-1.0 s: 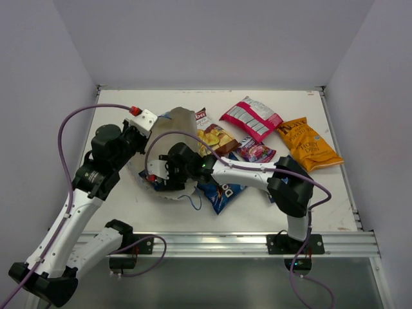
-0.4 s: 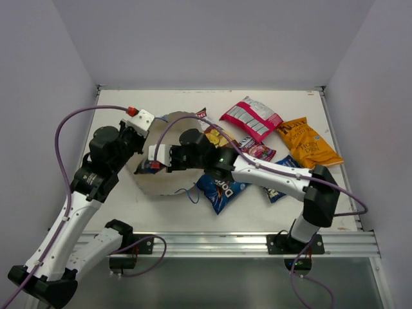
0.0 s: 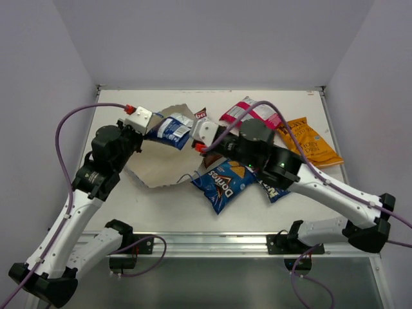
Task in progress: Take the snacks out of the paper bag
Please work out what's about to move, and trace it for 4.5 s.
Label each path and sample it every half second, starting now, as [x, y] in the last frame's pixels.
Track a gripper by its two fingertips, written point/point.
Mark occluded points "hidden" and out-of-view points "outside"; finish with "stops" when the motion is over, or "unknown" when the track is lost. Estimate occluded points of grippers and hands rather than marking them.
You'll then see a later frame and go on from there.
checkered paper bag: [162, 148] [143, 138] [130, 134] [120, 126] stops
small blue and white snack packet: [171, 131] [201, 144] [200, 148] [189, 142] [176, 163] [177, 178] stops
robot's left gripper: [141, 126]/[141, 126] [109, 113]/[109, 113] [88, 112]/[88, 112] [87, 111]/[87, 111] [79, 116]/[101, 109] [83, 120]/[108, 114] [93, 118]/[121, 117] [91, 125]/[122, 125] [70, 132]/[103, 128] [65, 135]/[99, 130]
robot's right gripper: [187, 128]/[188, 128] [219, 143]/[220, 143] [219, 146]/[220, 146] [198, 141]/[199, 141] [178, 166]/[185, 157] [185, 159]/[204, 140] [262, 112]/[291, 110] [330, 123]/[361, 130] [349, 145]/[380, 151] [350, 146]/[382, 152]

